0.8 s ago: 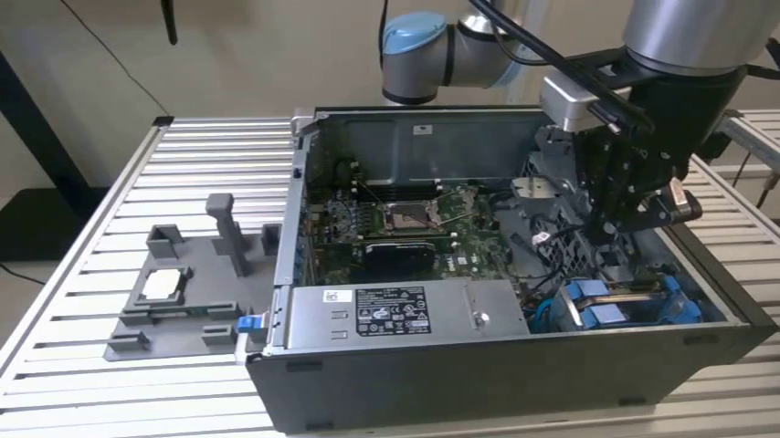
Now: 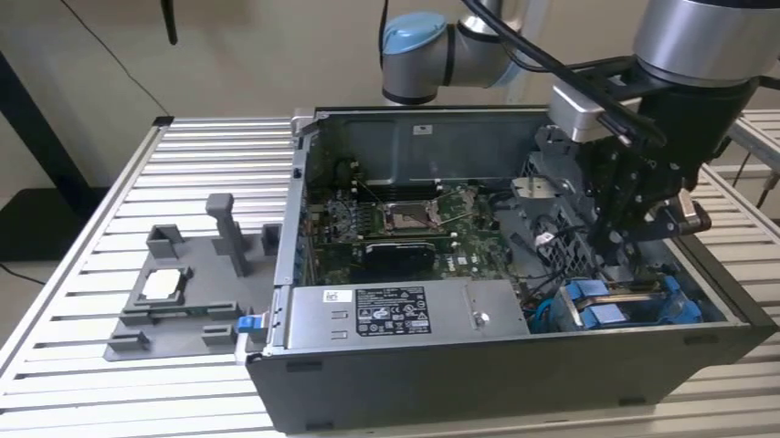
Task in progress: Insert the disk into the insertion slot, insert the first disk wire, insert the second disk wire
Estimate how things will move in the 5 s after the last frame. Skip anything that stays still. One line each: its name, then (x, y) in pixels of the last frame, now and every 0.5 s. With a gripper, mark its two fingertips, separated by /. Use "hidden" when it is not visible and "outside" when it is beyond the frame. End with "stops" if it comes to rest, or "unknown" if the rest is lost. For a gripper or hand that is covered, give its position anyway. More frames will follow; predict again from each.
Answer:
black disk cable connector: (604, 258) (608, 262) (613, 269) (617, 273) (620, 277) (621, 278) stops
gripper: (597, 244)/(601, 249) (602, 251)/(606, 255) (608, 257)/(611, 262) (613, 264)/(616, 268) (612, 270)/(616, 275) (614, 273)/(617, 278) stops

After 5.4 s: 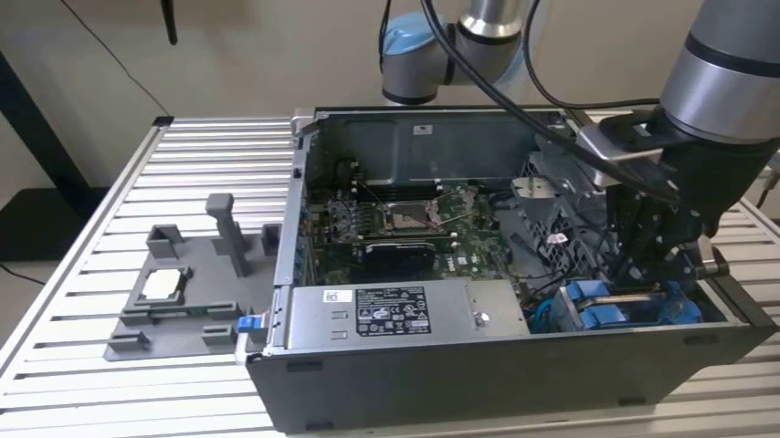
gripper: (618, 279)/(621, 283) (618, 278)/(621, 283) (618, 278)/(621, 282) (617, 276)/(620, 280) (617, 275)/(620, 279) (616, 275)/(619, 280) (615, 277)/(618, 282) (614, 279)/(617, 284) (614, 276)/(619, 283) (616, 268)/(623, 279) (621, 260)/(628, 271)

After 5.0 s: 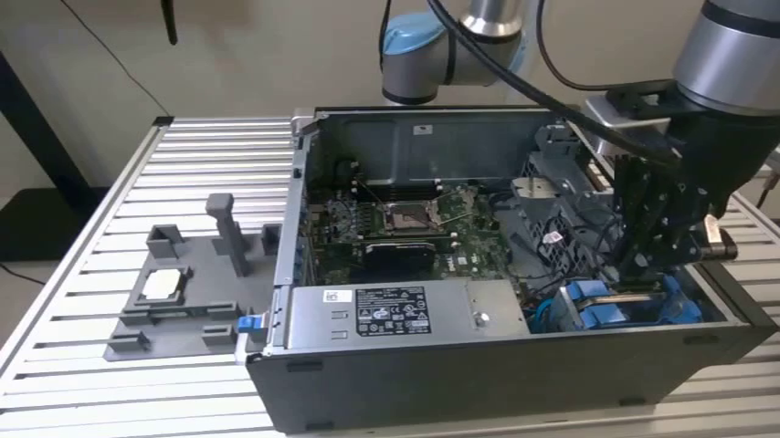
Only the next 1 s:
gripper: (621, 260)/(628, 271) (627, 252)/(634, 263) (632, 244)/(640, 255)

